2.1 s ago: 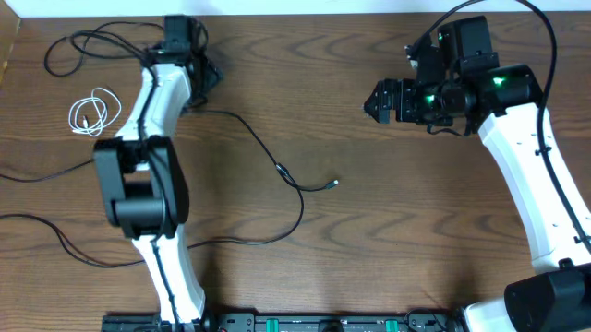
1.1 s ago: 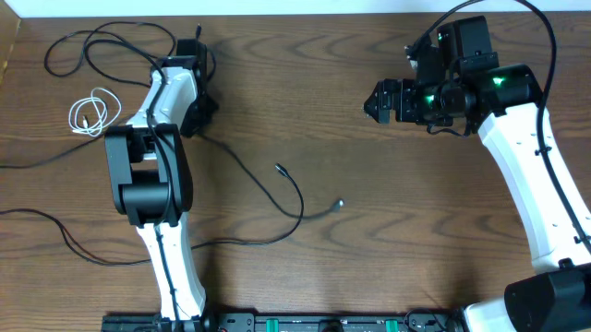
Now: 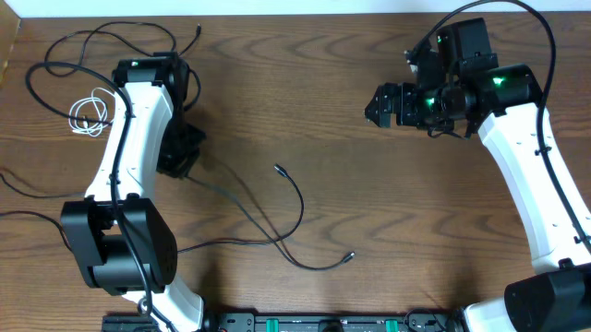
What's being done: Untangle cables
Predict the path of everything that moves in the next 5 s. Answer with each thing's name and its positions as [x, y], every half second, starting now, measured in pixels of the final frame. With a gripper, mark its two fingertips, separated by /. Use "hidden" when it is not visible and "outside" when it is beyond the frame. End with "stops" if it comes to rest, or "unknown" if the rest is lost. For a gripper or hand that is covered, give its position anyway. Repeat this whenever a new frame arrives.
robot's left gripper: [182, 176]/[183, 175] [182, 203]/[187, 197] [187, 209]/[215, 184] [197, 197]/[229, 176] [179, 211]/[206, 186] [195, 226]/[223, 196] [237, 245]/[260, 216] [248, 249]/[268, 224] [255, 257]/[275, 232] [265, 256]/[278, 230] [273, 247]/[276, 239]
robot's right gripper: [367, 112]/[409, 116] [367, 112]/[409, 116] [359, 115]/[402, 118] [335, 131]/[376, 122] [335, 114]/[380, 107] [364, 105]/[409, 106] [361, 107]/[406, 108] stops

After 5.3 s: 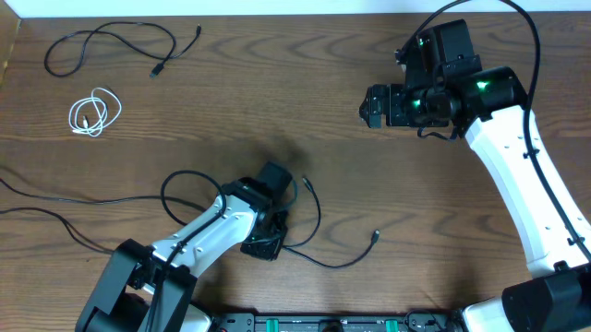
long black cable: [187, 225] [184, 219] [178, 216] [167, 217] stops
robot's left gripper: [278, 249]/[279, 247] [272, 230]/[272, 229] [257, 212]/[257, 211] [228, 222]/[228, 220] [220, 228]/[220, 213] [242, 229]/[264, 207] [257, 209]/[298, 211] [272, 199]/[310, 212] [298, 218]/[326, 249] [290, 226]/[310, 262] [295, 225]/[312, 262]
robot's right gripper: [362, 110]/[407, 111] [362, 111]/[407, 111] [363, 113]/[408, 114] [363, 114]/[408, 114] [363, 113]/[408, 113] [362, 110]/[407, 110] [376, 108]/[421, 111] [425, 107]/[469, 121] stops

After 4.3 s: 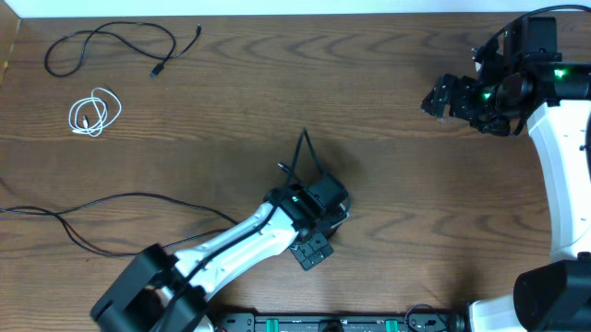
long black cable: [172, 219] [171, 218] [171, 216] [170, 215] [164, 214] [157, 213] [153, 213] [146, 213] [139, 214] stops
robot's left gripper: [292, 222]/[314, 257] [294, 228]/[311, 265] [300, 226]/[314, 257] [295, 222]/[300, 230] [298, 221]/[299, 222] [295, 164]/[297, 164] [255, 158]/[256, 158] [179, 154]/[180, 153] [111, 186]/[112, 184] [96, 205]/[98, 198] [94, 212]/[104, 196]

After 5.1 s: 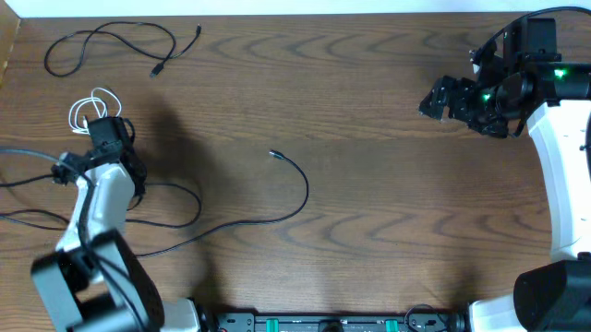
long black cable: [139, 211] [141, 207] [144, 203] [146, 200] [146, 200] [146, 201] [144, 205] [142, 208] stops
robot's left gripper: [86, 214]/[104, 186] [102, 166]/[125, 131] [166, 156]/[194, 137] [177, 124]/[178, 123] [187, 115]/[188, 114] [175, 136]/[176, 136] [160, 153]/[161, 152] [138, 173]/[139, 172] [115, 149]/[119, 143] [236, 149]/[262, 143] [288, 172]/[314, 186]

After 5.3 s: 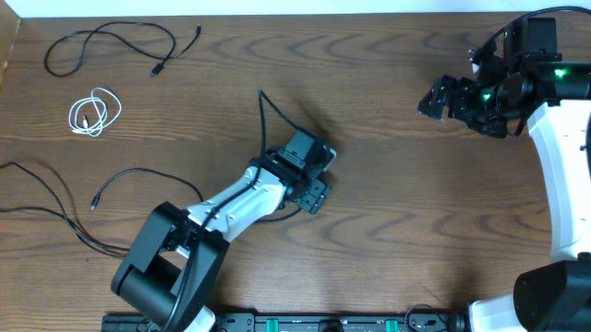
long black cable: [140, 208] [142, 208] [144, 208] [142, 207] [140, 207] [140, 207] [140, 207] [140, 207] [137, 205] [130, 206] [119, 209]
robot's left gripper: [298, 181]/[321, 199] [300, 187]/[316, 199] [306, 193]/[307, 194] [293, 150]/[295, 150] [265, 186]/[281, 195] [268, 195]/[281, 209] [269, 207]/[281, 221] [281, 211]/[282, 212] [287, 197]/[288, 198] [265, 164]/[267, 164] [212, 155]/[214, 154]

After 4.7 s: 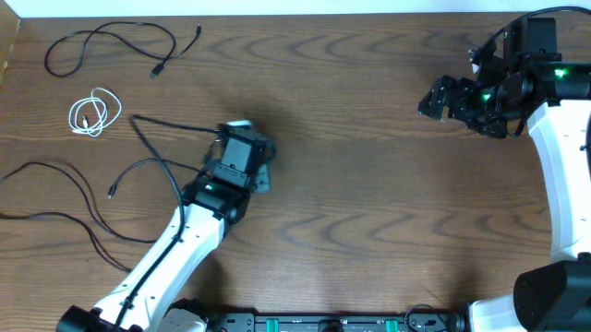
long black cable: [126, 207] [115, 211] [113, 216] [110, 222] stops
robot's left gripper: [245, 163]/[246, 163] [202, 147]/[203, 146] [159, 152]/[160, 151] [126, 176]/[126, 174] [120, 164]/[133, 135] [79, 235]/[91, 193] [80, 292]/[83, 252] [78, 284]/[83, 250] [105, 273]/[107, 261] [104, 275]/[112, 250] [82, 295]/[93, 268]

